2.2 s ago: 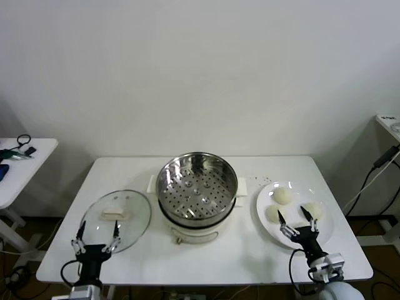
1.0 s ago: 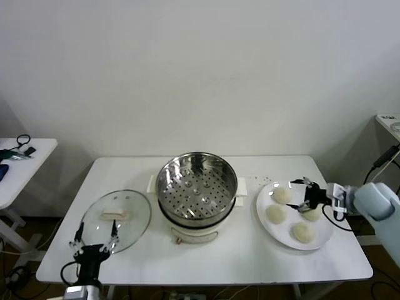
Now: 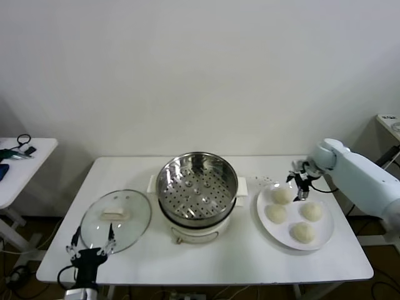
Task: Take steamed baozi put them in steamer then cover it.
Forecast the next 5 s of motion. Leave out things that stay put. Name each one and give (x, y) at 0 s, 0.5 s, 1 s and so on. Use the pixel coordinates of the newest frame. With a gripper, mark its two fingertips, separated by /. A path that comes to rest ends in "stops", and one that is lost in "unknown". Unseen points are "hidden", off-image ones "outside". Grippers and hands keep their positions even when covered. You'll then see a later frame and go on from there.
white steamed baozi: (283, 196) (283, 196) (282, 196) (283, 188) (259, 178) (229, 170) (198, 161) (197, 171) stops
robot's left gripper: (79, 226)/(110, 223) (77, 230)/(108, 226) (74, 232)/(105, 227) (70, 235)/(101, 228) (72, 236)/(103, 230) (72, 239)/(103, 233) (73, 238)/(105, 233) (75, 238)/(106, 233) (75, 240)/(106, 235) (74, 241)/(105, 236) (81, 234)/(112, 231)
robot's right gripper: (287, 184)/(293, 203) (281, 187)/(287, 206) (282, 190)/(288, 206) (280, 179)/(287, 195) (255, 145)/(267, 159) (208, 145)/(226, 153) (189, 164)/(209, 167) (189, 174)/(208, 175) (188, 175)/(210, 176) (195, 165)/(218, 168) (232, 151)/(248, 169)

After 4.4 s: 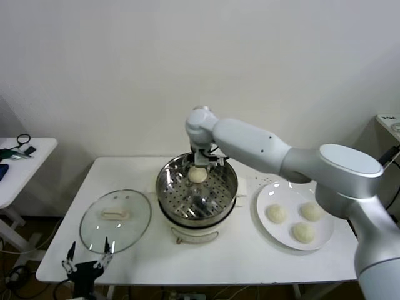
white steamed baozi: (276, 214) (276, 214) (276, 214) (276, 214) (276, 214) (276, 214) (278, 207) (252, 194) (220, 180) (188, 165) (179, 190)
robot's left gripper: (74, 241)/(105, 236) (81, 235)/(112, 231) (82, 235)/(113, 233) (83, 237)/(114, 235) (83, 240)/(114, 238) (83, 241)/(114, 239) (85, 241)/(116, 240) (90, 243)/(120, 242) stops
robot's right gripper: (192, 168)/(215, 170) (222, 152)/(240, 167) (268, 169)/(277, 189) (280, 197)/(286, 218) (278, 204)/(283, 225) (275, 206)/(280, 224) (277, 199)/(281, 216) (262, 159)/(264, 176) (216, 142)/(218, 160) (187, 164)/(189, 182) (179, 184)/(182, 202)

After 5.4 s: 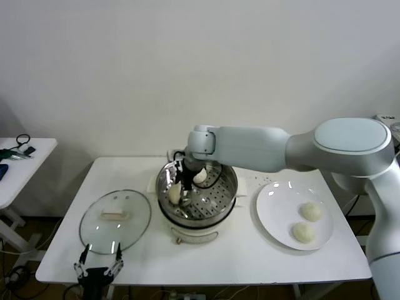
white steamed baozi: (304, 232) (304, 232) (304, 232) (304, 232) (304, 232) (304, 232) (304, 231) (292, 202) (253, 164) (218, 179) (203, 201)
robot's left gripper: (88, 244)/(118, 242) (88, 243)/(118, 242) (87, 241)/(117, 239) (85, 241)/(116, 239) (85, 242)/(115, 241) (85, 244)/(115, 242) (86, 246)/(116, 244) (86, 247)/(117, 246) (86, 247)/(116, 245) (82, 249)/(113, 247) (82, 248)/(113, 246)
robot's right gripper: (179, 183)/(182, 204) (193, 173)/(197, 194) (239, 167)/(247, 189) (284, 197)/(294, 219) (301, 218)/(311, 240) (301, 223)/(311, 245) (301, 222)/(310, 241) (283, 191)/(297, 207) (238, 161)/(258, 169) (203, 183)/(224, 183) (196, 208)/(217, 205)

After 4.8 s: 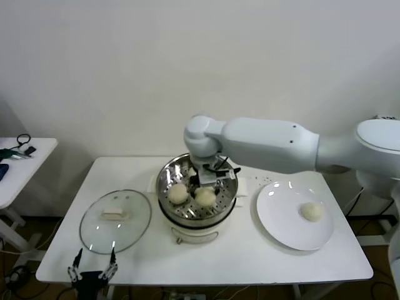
white steamed baozi: (205, 196) (201, 208) stops
white steamed baozi: (311, 211) (311, 211) (311, 211) (311, 211) (311, 211) (311, 211) (311, 211) (311, 211) (311, 211) (295, 187) (270, 161)
robot's left gripper: (81, 248)/(112, 246) (83, 246)/(113, 244) (83, 247)/(113, 245) (83, 244)/(114, 243) (84, 244)/(115, 242) (84, 246)/(115, 245) (84, 248)/(115, 247) (83, 249)/(114, 248) (83, 251)/(113, 250) (86, 248)/(116, 247) (91, 244)/(121, 243)
robot's right gripper: (196, 201)/(218, 198) (192, 212)/(214, 207) (189, 207)/(214, 203) (203, 173)/(227, 180) (250, 156)/(263, 176) (297, 180)/(306, 200) (313, 197)/(322, 218) (309, 202)/(317, 223) (310, 205)/(317, 222) (303, 189)/(308, 206) (264, 149)/(267, 166)

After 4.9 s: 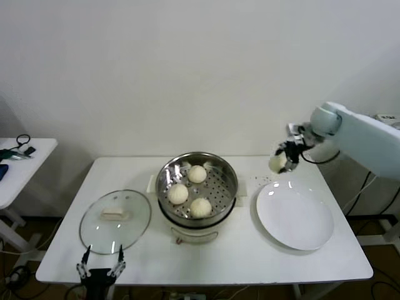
white steamed baozi: (279, 163) (234, 153) (222, 164) (218, 179) (215, 188) stops
robot's left gripper: (90, 245)/(120, 244) (93, 245)/(123, 244) (92, 244)/(122, 243) (90, 246)/(120, 244) (91, 247)/(121, 245) (92, 246)/(122, 245) (88, 245)/(118, 244) (82, 235)/(113, 233) (81, 223)/(112, 225) (90, 213)/(112, 225) (104, 206)/(112, 223)
robot's right gripper: (274, 156)/(278, 173) (231, 141)/(232, 159) (218, 164)/(221, 181) (216, 179)/(219, 196) (216, 179)/(220, 199) (215, 170)/(218, 191) (218, 152)/(219, 175) (234, 145)/(225, 166) (258, 144)/(242, 160) (280, 162)/(260, 172) (290, 179)/(270, 186)

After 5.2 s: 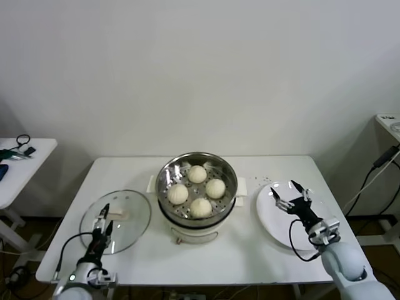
glass lid with white handle: (116, 222) (116, 222) (116, 222) (116, 222) (113, 220) (106, 216) (87, 210) (99, 192) (143, 179) (179, 179) (197, 182)
robot's left gripper: (108, 204)/(113, 221) (111, 200)/(113, 215) (113, 195)/(115, 210) (114, 192)/(116, 206) (115, 196)/(116, 202) (110, 195)/(110, 196) (88, 188)/(89, 189) (84, 166)/(85, 167) (136, 153)/(137, 155) (174, 152)/(175, 153) (193, 154)/(194, 156)
robot's right gripper: (292, 182)/(271, 189) (294, 187)/(273, 194) (298, 190)/(277, 196) (301, 192)/(279, 199) (299, 193)/(277, 199) (300, 192)/(279, 199) (301, 188)/(280, 196) (296, 184)/(275, 192) (295, 184)/(275, 192) (300, 186)/(279, 194) (300, 188)/(279, 196)

